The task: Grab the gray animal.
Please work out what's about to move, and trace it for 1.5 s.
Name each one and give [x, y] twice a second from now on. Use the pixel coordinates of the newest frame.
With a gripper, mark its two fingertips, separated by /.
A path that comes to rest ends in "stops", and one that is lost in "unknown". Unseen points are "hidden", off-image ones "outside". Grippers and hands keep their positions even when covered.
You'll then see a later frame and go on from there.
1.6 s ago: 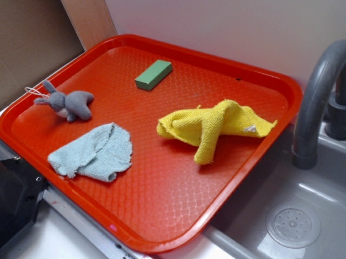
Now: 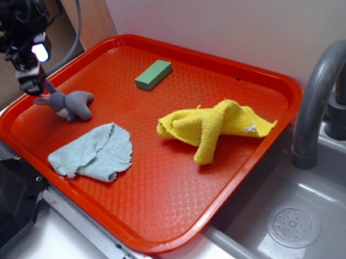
gray plush bunny: [67, 104] [67, 104] [66, 107] [55, 83]
black robot gripper: [29, 81]/[41, 59] [56, 112]/[69, 91] [64, 114]/[69, 104] [55, 90]/[60, 80]

